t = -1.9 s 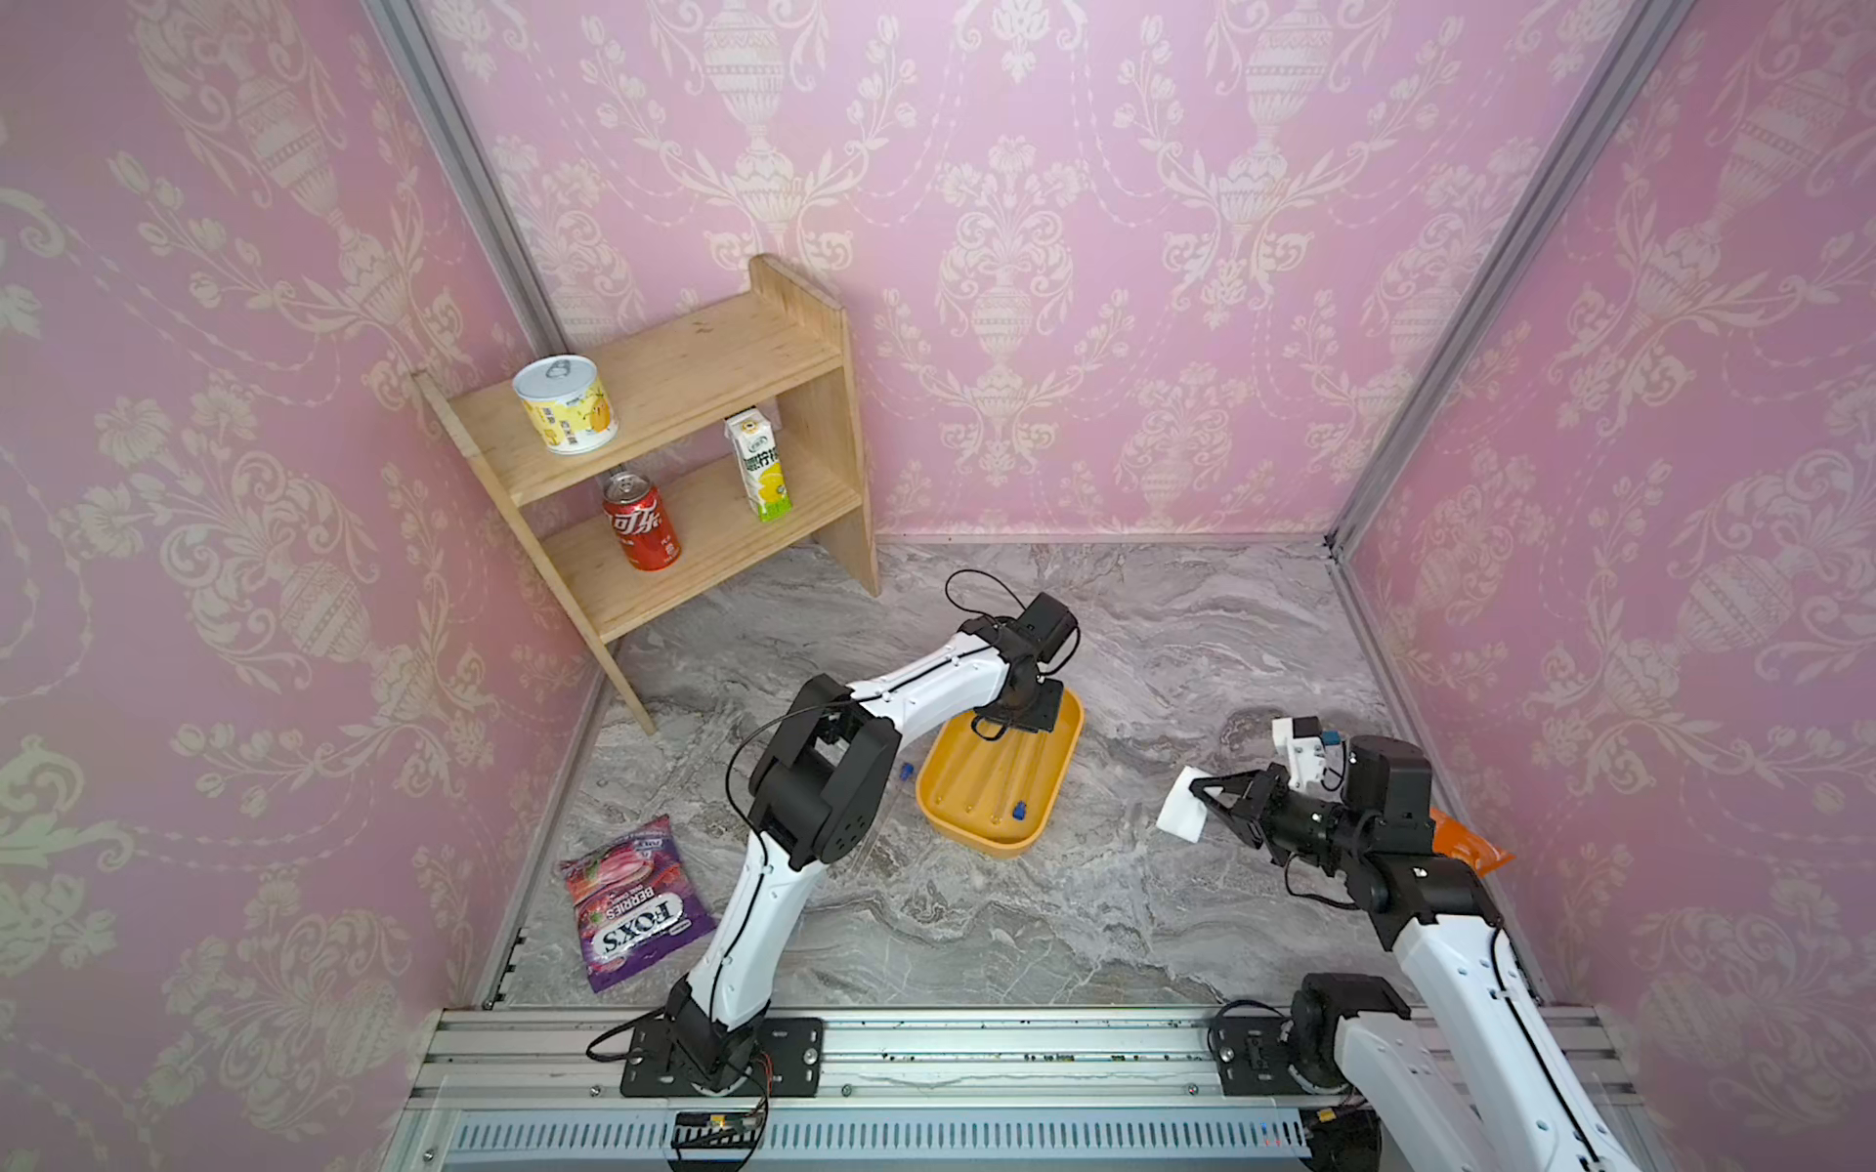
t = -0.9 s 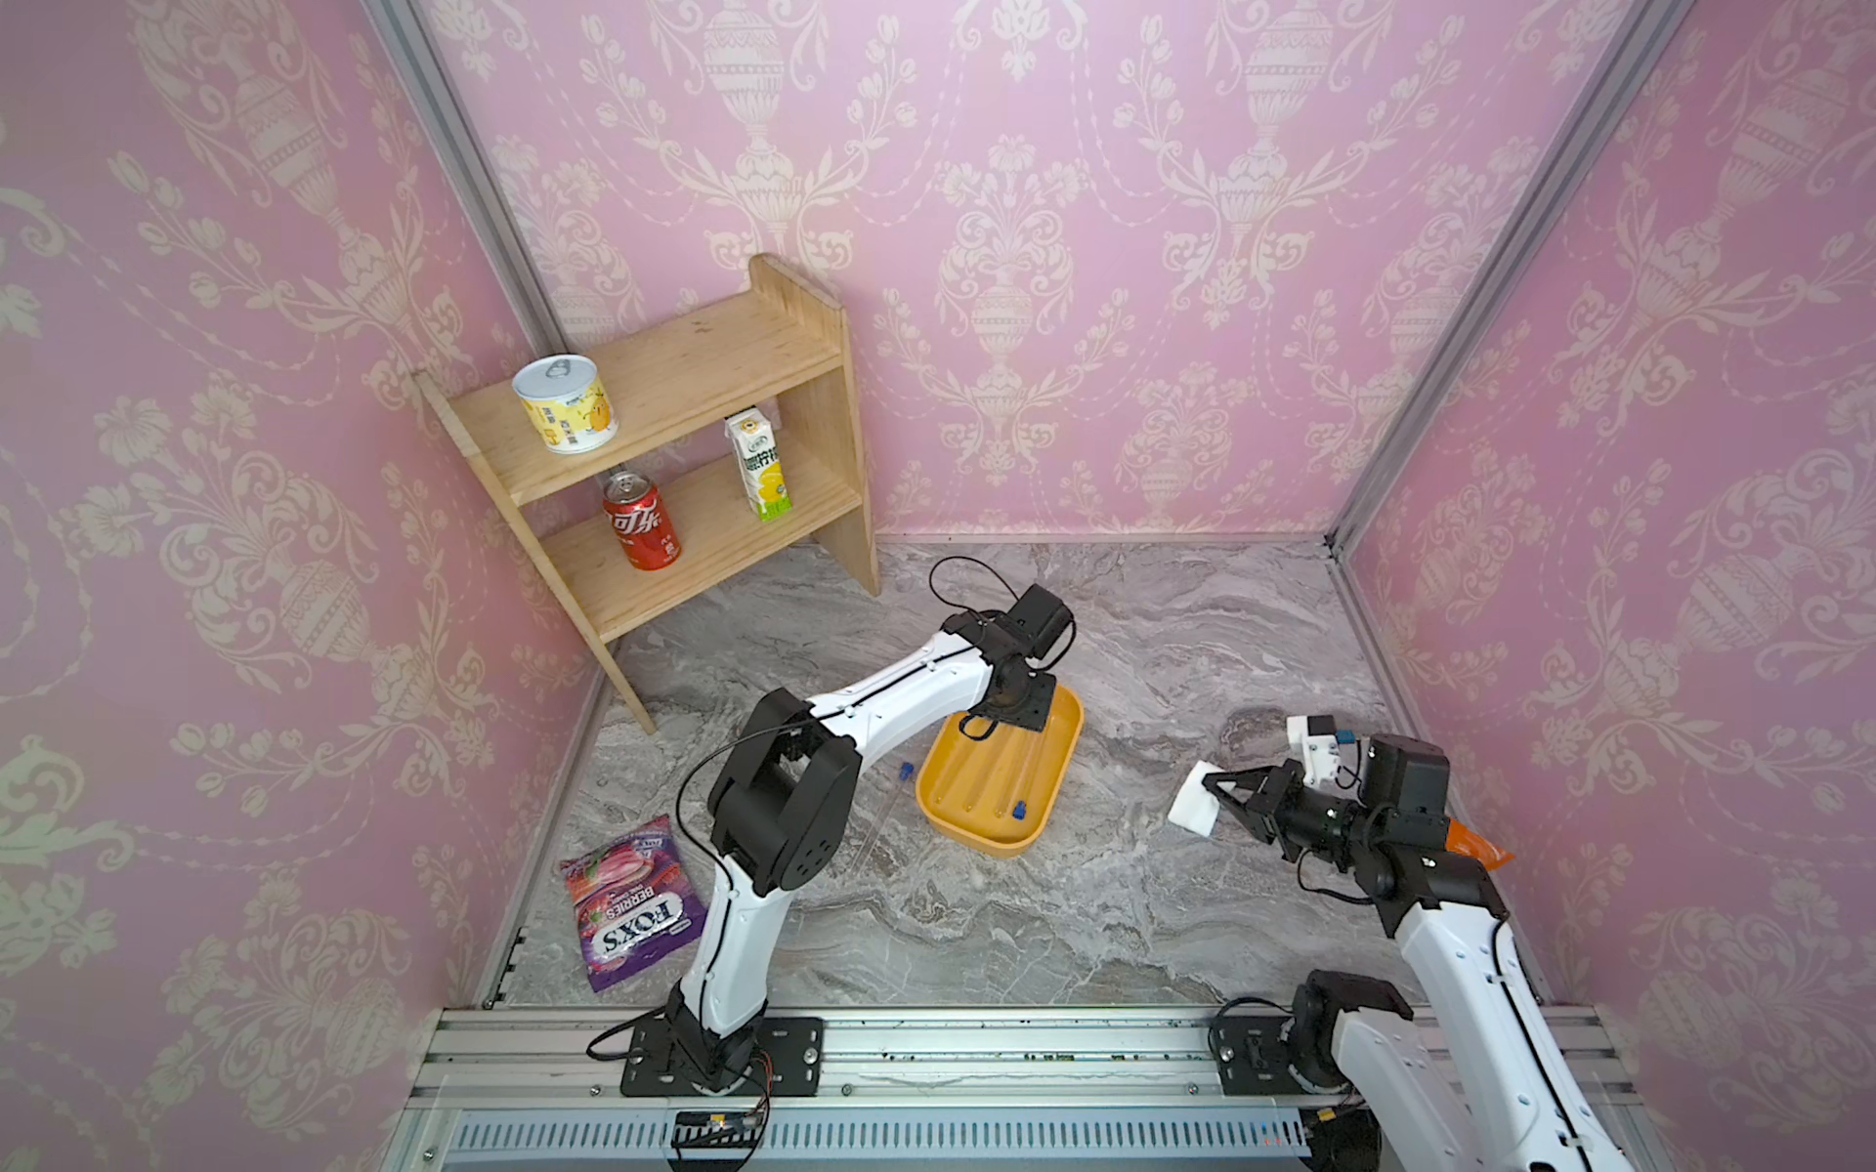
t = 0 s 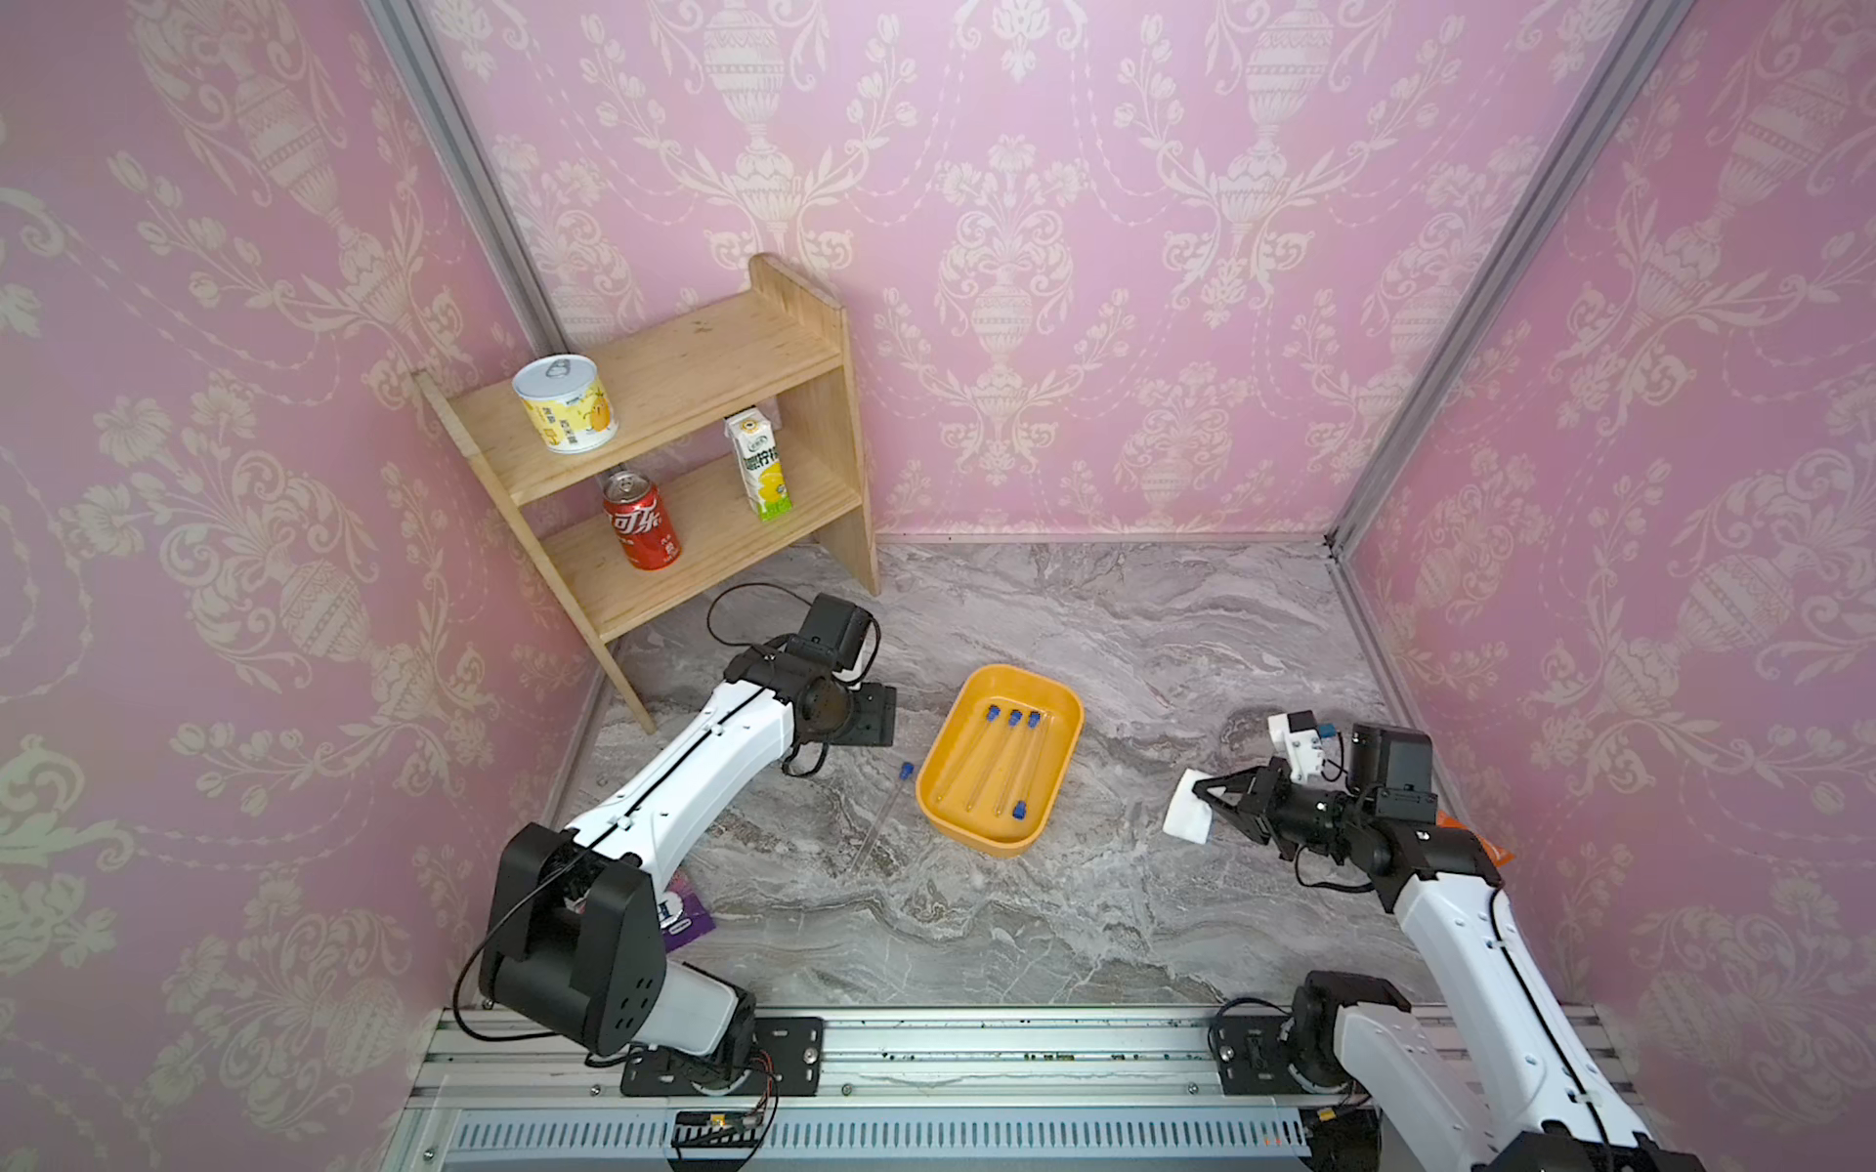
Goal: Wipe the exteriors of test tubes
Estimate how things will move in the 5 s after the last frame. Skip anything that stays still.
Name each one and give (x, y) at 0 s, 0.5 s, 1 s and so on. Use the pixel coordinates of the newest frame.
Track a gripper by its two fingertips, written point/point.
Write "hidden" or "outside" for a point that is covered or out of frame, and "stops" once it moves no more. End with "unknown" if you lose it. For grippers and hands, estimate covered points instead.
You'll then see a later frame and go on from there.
white folded wipe: (1190, 806) (1184, 811) (1181, 817) (1182, 818) (1184, 820) (1184, 820) (1184, 820) (1184, 820) (1180, 818) (1162, 808) (1091, 761)
robot's left gripper: (831, 724)/(888, 725) (863, 752)/(890, 750) (884, 763)/(910, 762) (898, 765)/(920, 765) (899, 765)/(914, 766) (898, 772)/(912, 773) (899, 772)/(911, 773) (897, 774)/(908, 776) (897, 774)/(907, 775) (888, 767)/(898, 768) (899, 718)/(910, 719)
robot's right gripper: (1195, 788)/(1196, 789) (1187, 794)/(1188, 796) (1187, 796)/(1188, 798) (1187, 799)/(1188, 801) (1187, 800)/(1188, 802) (1187, 800)/(1188, 802) (1188, 800)/(1189, 802) (1188, 800)/(1189, 802) (1188, 800)/(1189, 802) (1173, 797)/(1175, 798) (1086, 740)/(1088, 741)

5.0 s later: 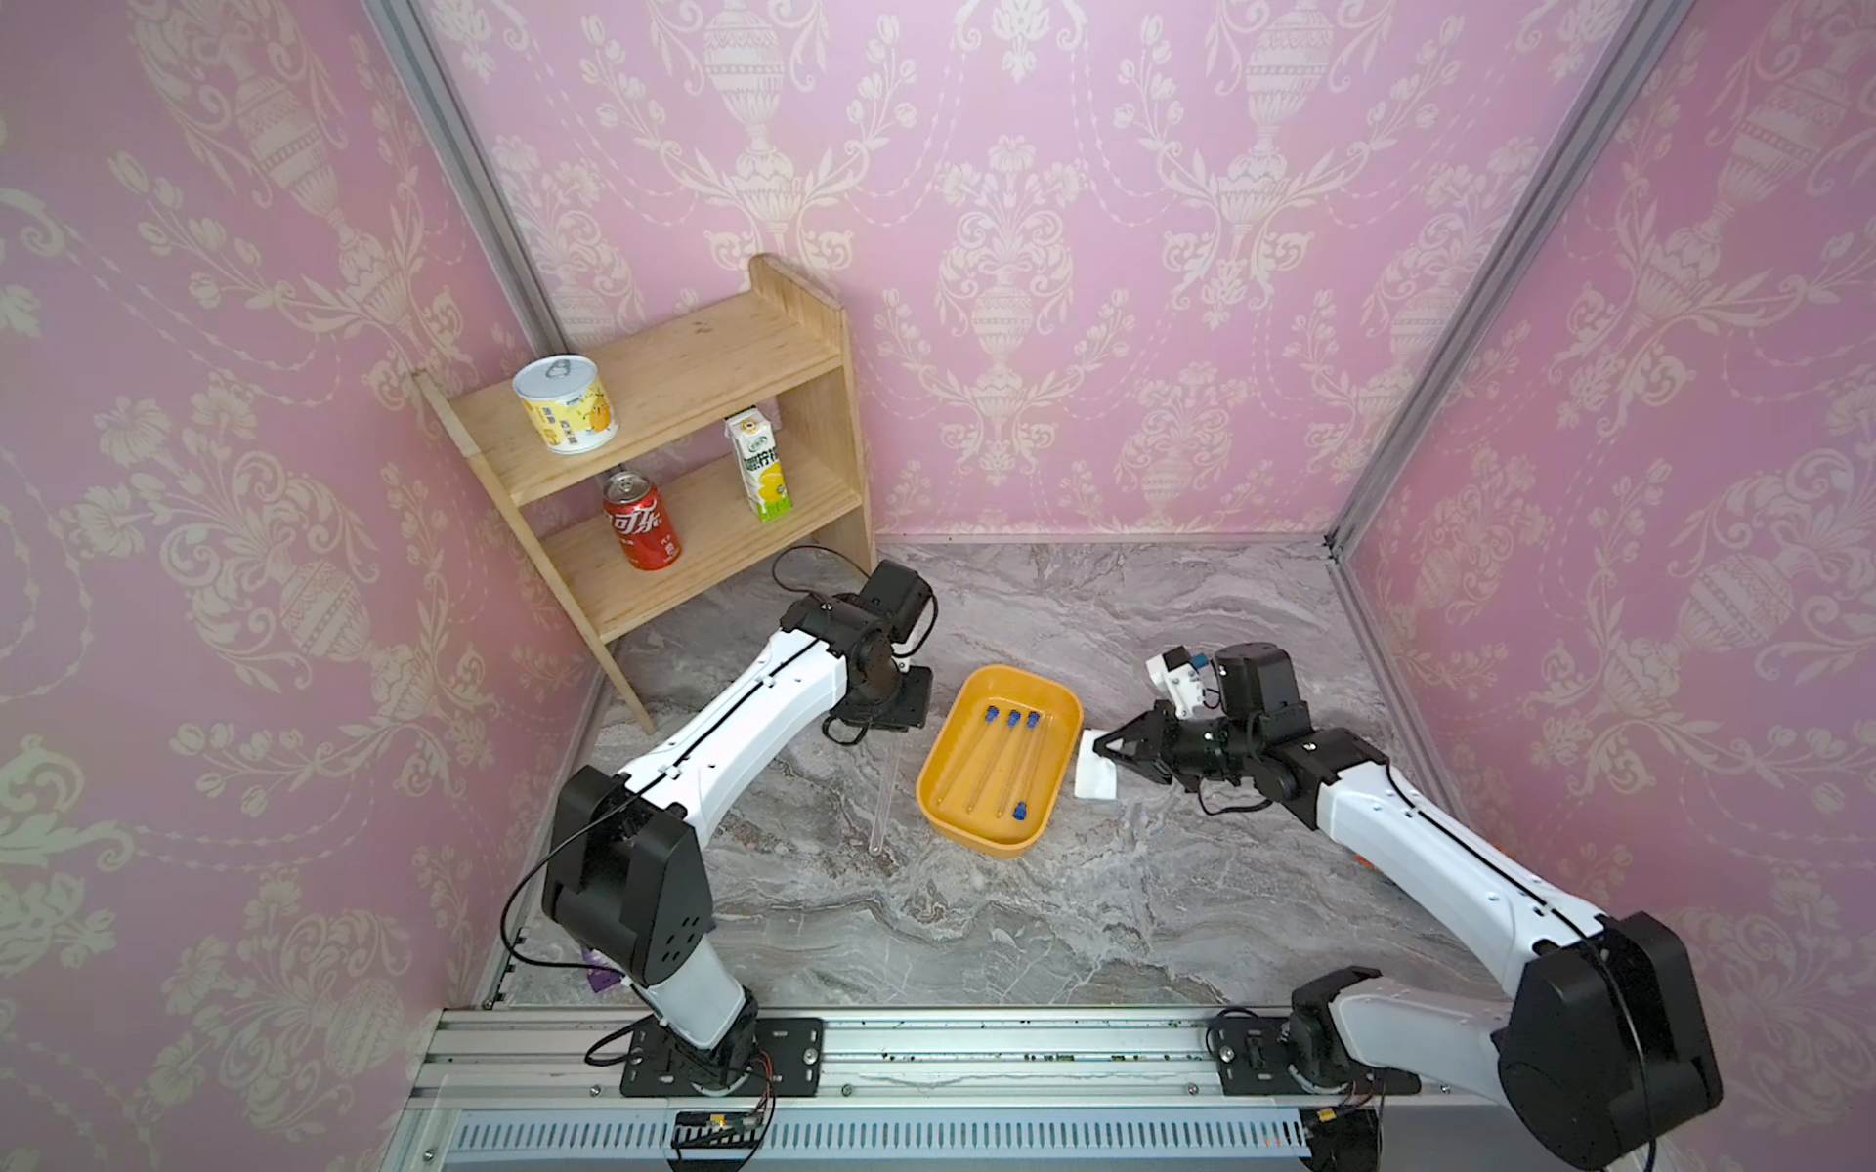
clear test tube with blue cap: (900, 779) (958, 768) (1008, 759) (1025, 754) stops
white folded wipe: (1096, 765) (1020, 715) (1026, 709) (1036, 716) (1039, 747) (1048, 791) (1048, 747) (1053, 741) (1067, 806) (1056, 745) (1049, 711)
robot's left gripper: (896, 719)/(906, 720) (964, 701)/(974, 701) (1009, 692)/(1019, 692) (1026, 682)/(1035, 680) stops
robot's right gripper: (1094, 745)/(1096, 746) (1026, 694)/(1027, 695) (1032, 688)/(1033, 689) (1045, 698)/(1046, 700) (1047, 730)/(1049, 731) (1052, 780)/(1054, 781) (1055, 726)/(1057, 727) (1053, 713)/(1054, 714) (1067, 787)/(1068, 787) (1051, 738)/(1053, 739) (1049, 682)/(1050, 683)

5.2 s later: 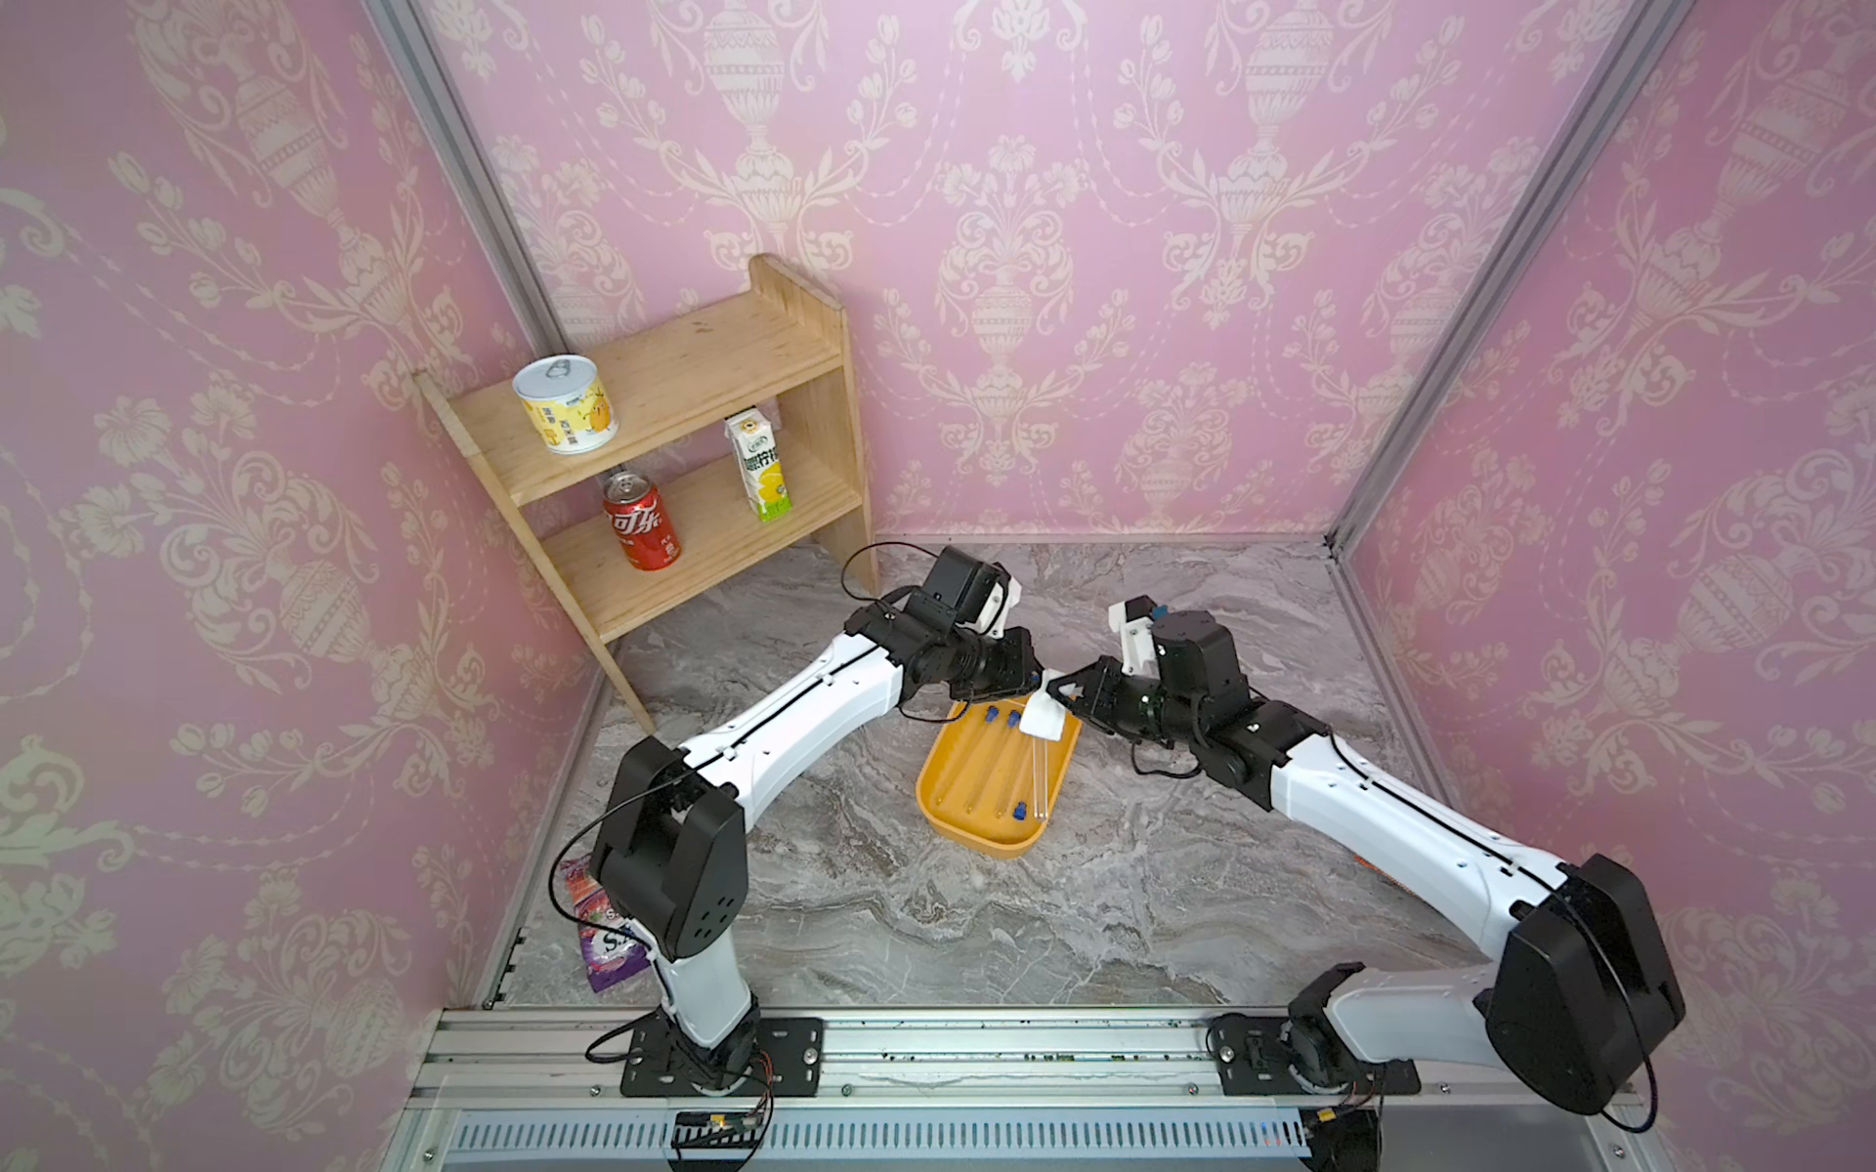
white folded wipe: (1046, 706) (1057, 758) (1059, 761) (1056, 719) (1072, 755) (1100, 800) (1085, 782) (1085, 752) (1070, 711) (1073, 744) (1077, 772)
robot's right gripper: (1049, 686)/(1051, 687) (1053, 750)/(1055, 751) (1053, 744)/(1055, 745) (1048, 693)/(1050, 694) (1055, 751)/(1057, 752) (1106, 787)/(1108, 788) (1090, 763)/(1092, 764) (1088, 730)/(1090, 732) (1066, 685)/(1068, 686) (1077, 708)/(1079, 709) (1073, 760)/(1074, 761)

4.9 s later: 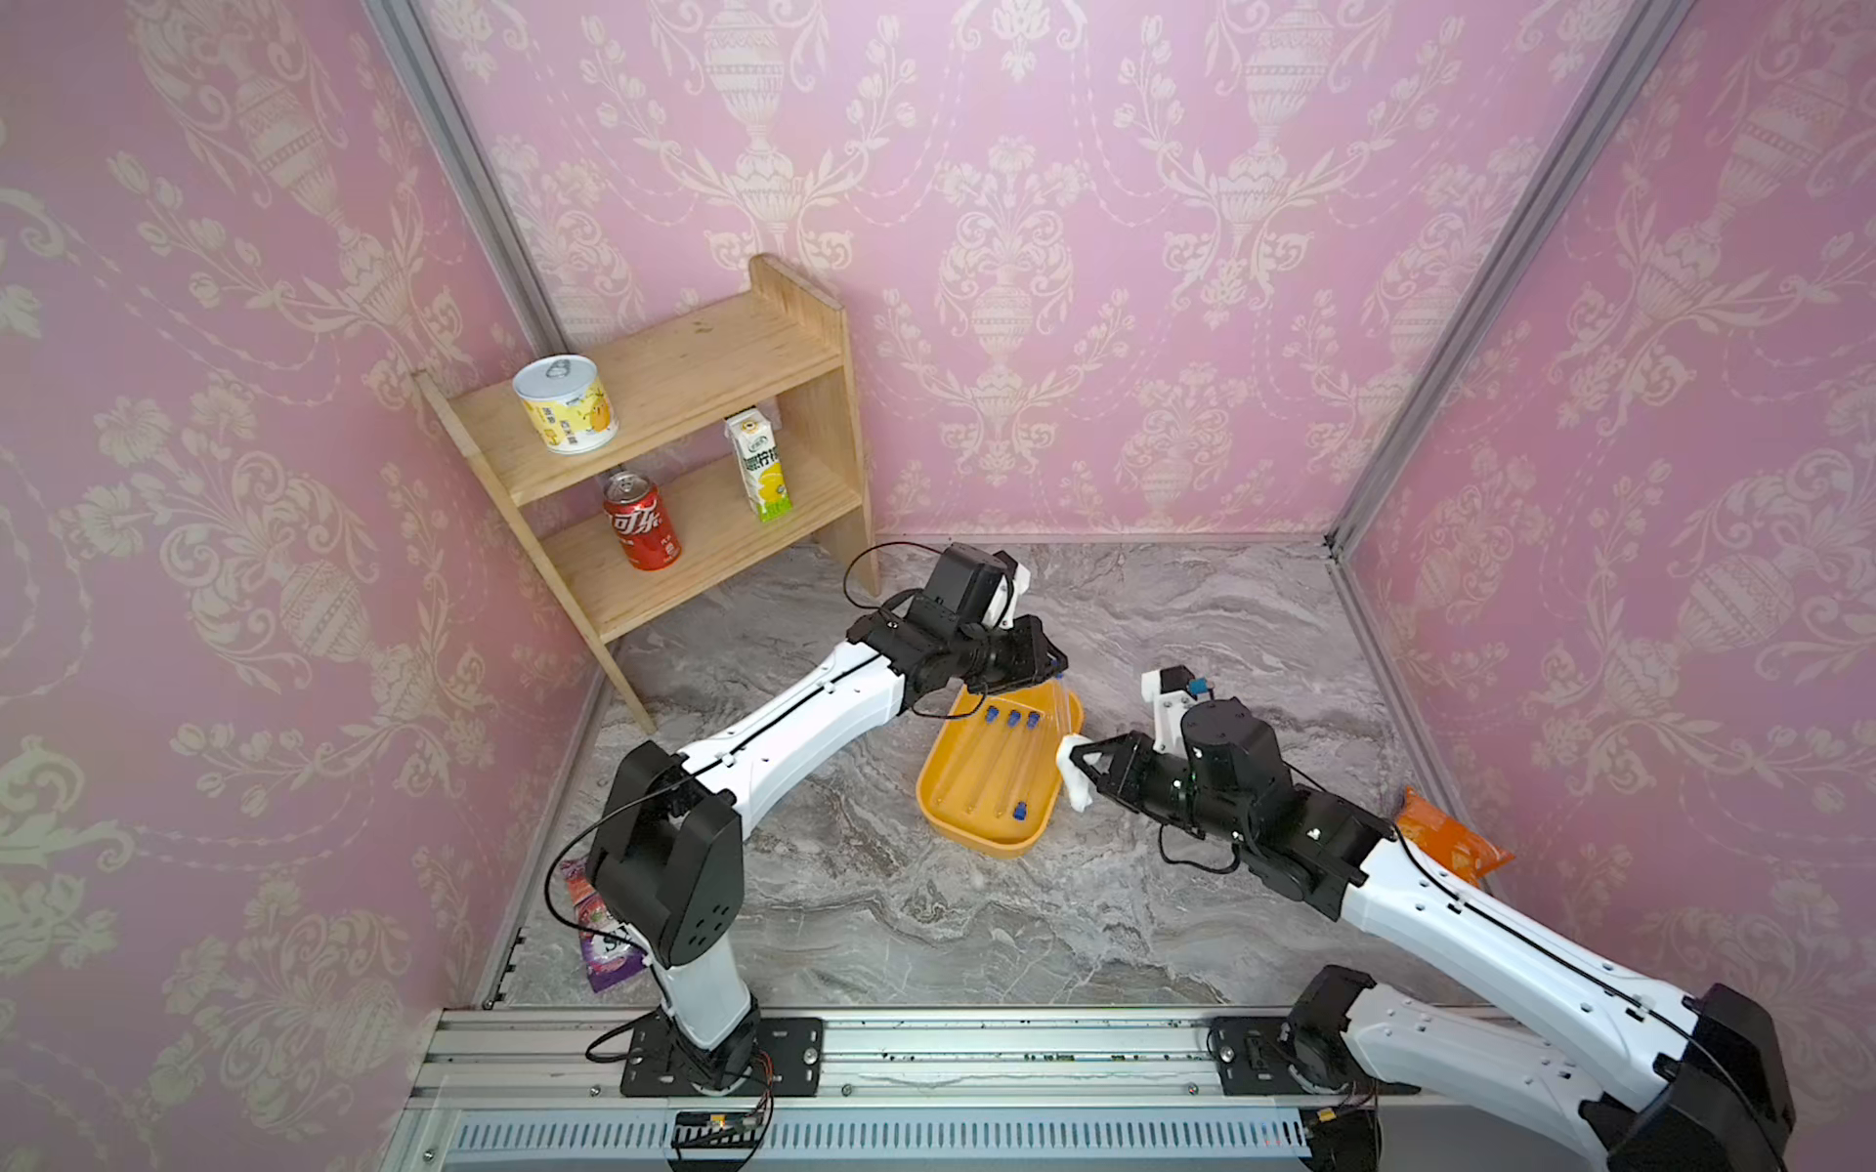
white folded wipe: (1076, 771) (1082, 767) (1082, 706) (1082, 694) (1084, 735) (1079, 799) (1091, 807) (1076, 789) (1062, 771) (1064, 746) (1068, 719)
robot's right gripper: (1073, 752)/(1075, 753) (1085, 746)/(1087, 747) (1084, 684)/(1086, 685) (1082, 671)/(1083, 673) (1084, 718)/(1086, 719) (1085, 781)/(1087, 783) (1102, 793)/(1104, 795) (1078, 771)/(1080, 772) (1055, 758)/(1058, 758) (1061, 738)/(1064, 738) (1068, 680)/(1072, 680)

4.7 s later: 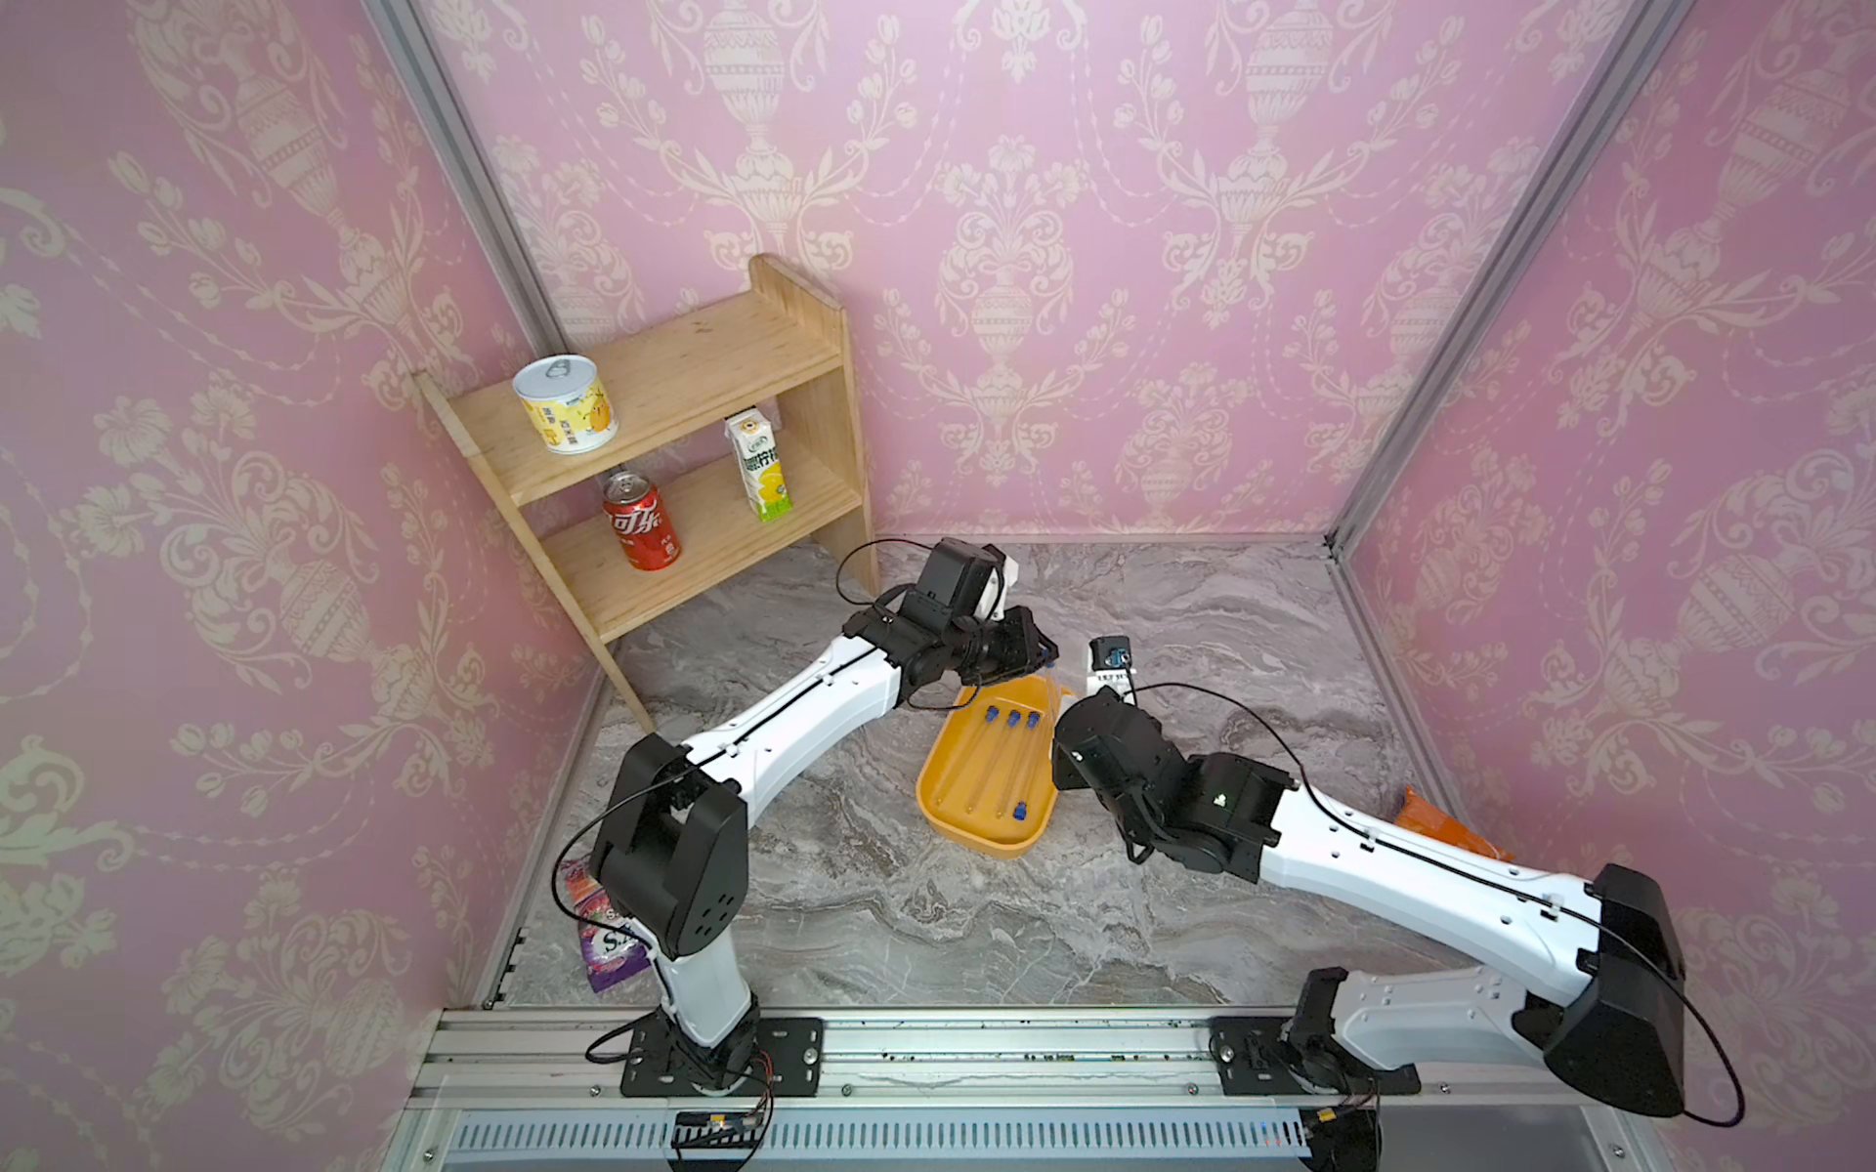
clear test tube with blue cap: (1058, 727) (1057, 723) (1056, 720) (1052, 719) (1034, 724) (1016, 729) (993, 738) (970, 749) (982, 752) stops
white folded wipe: (1070, 727) (1067, 712) (1064, 697) (1069, 695) (1109, 743) (1149, 792) (1175, 822) (1180, 828) stops
robot's left gripper: (1046, 655)/(1055, 652) (1046, 654)/(1054, 651) (1042, 650)/(1051, 647) (1042, 650)/(1051, 647) (1042, 649)/(1051, 646) (1026, 653)/(1035, 651) (987, 671)/(997, 671) (973, 688)/(983, 689) (990, 695)/(1000, 697) (994, 700)/(1008, 703) (986, 699)/(1018, 708)
robot's right gripper: (1073, 712)/(1077, 712) (1060, 656)/(1063, 656) (1078, 633)/(1081, 633) (1072, 670)/(1075, 671) (1073, 744)/(1075, 744) (1126, 807)/(1129, 807) (1183, 802)/(1186, 802) (1186, 810)/(1188, 811) stops

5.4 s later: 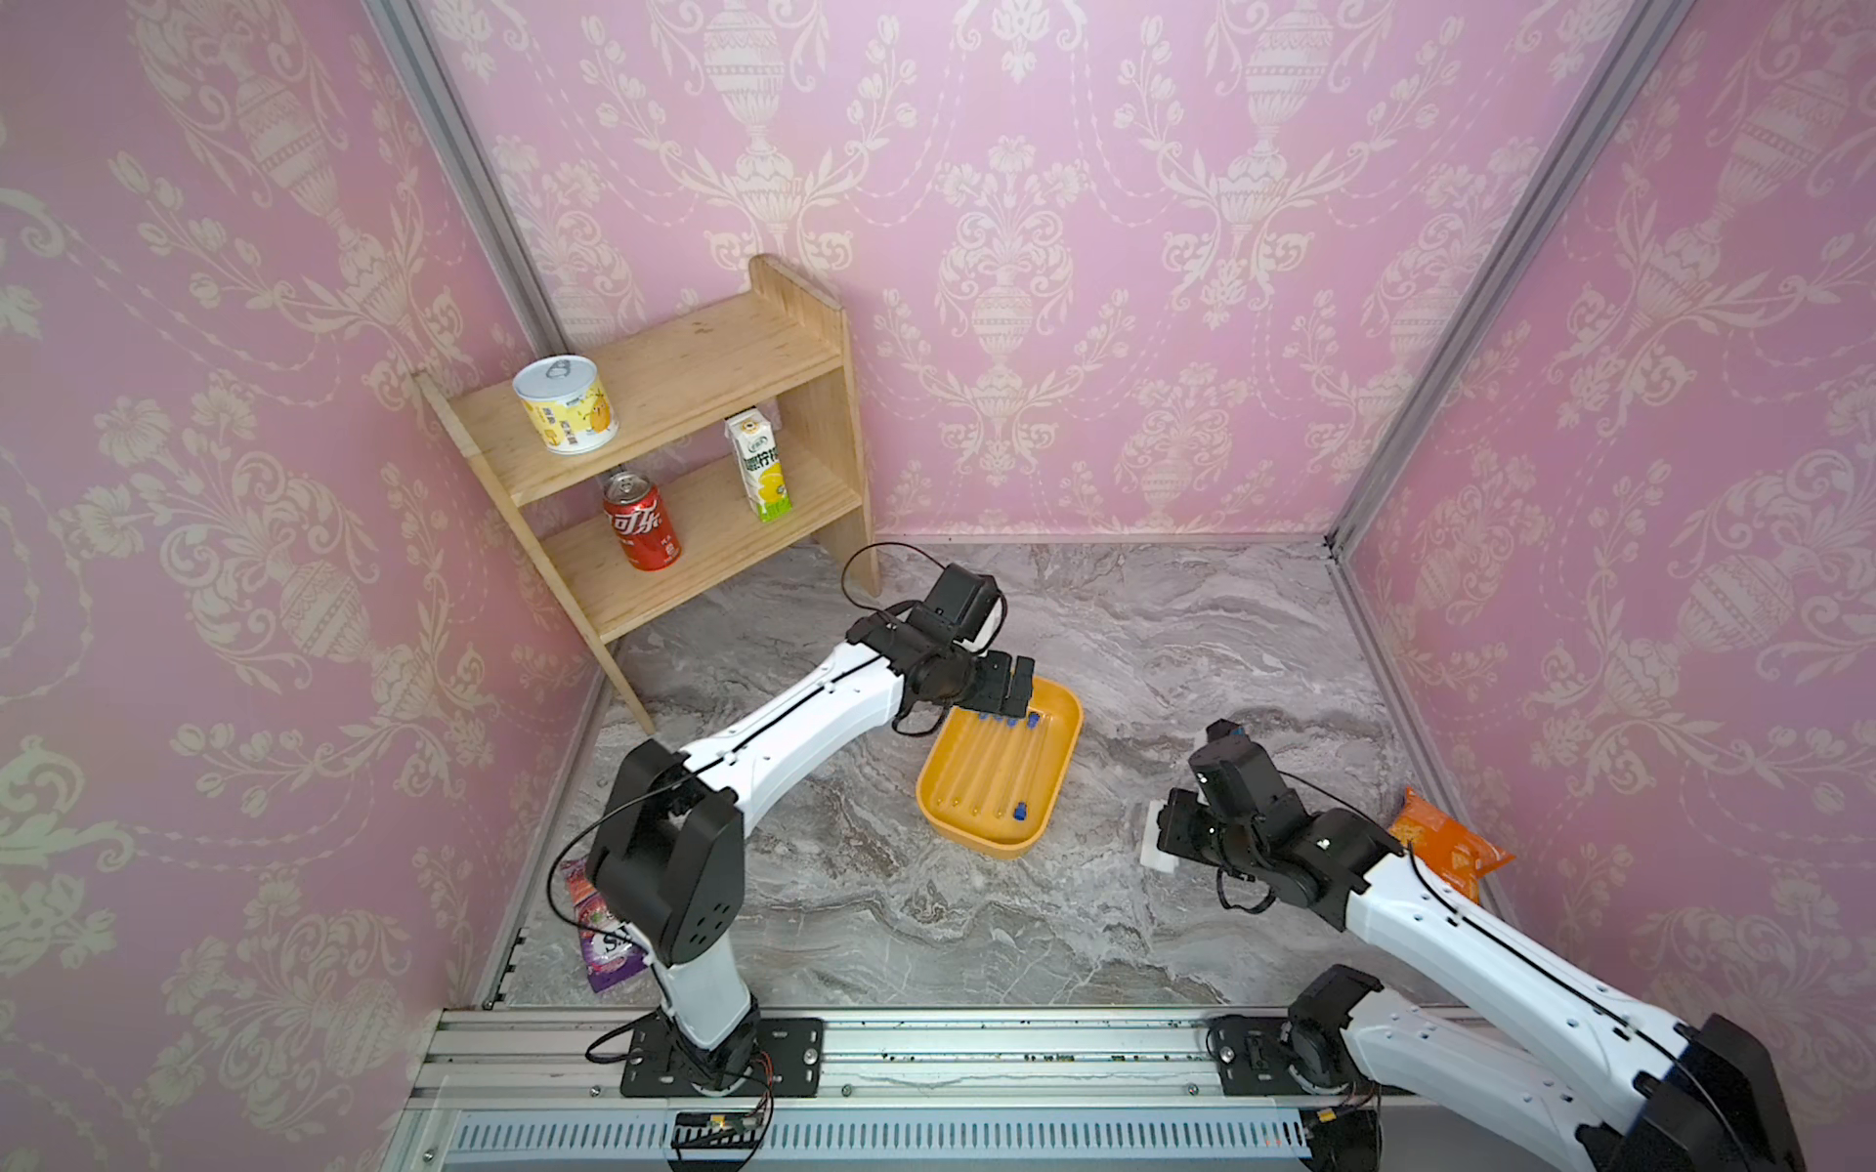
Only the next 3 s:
white folded wipe: (1161, 838) (1114, 815) stops
robot's left gripper: (958, 682)/(1029, 694) (958, 765)/(1025, 774) (895, 736)/(969, 739) (762, 666)/(840, 672) (728, 680)/(801, 685) (715, 720)/(787, 715) (712, 713)/(784, 706)
robot's right gripper: (1159, 816)/(1165, 818) (1099, 806)/(1138, 818) (1103, 762)/(1172, 779) (1174, 672)/(1255, 679) (1222, 703)/(1303, 713) (1211, 726)/(1288, 730) (1192, 694)/(1264, 694)

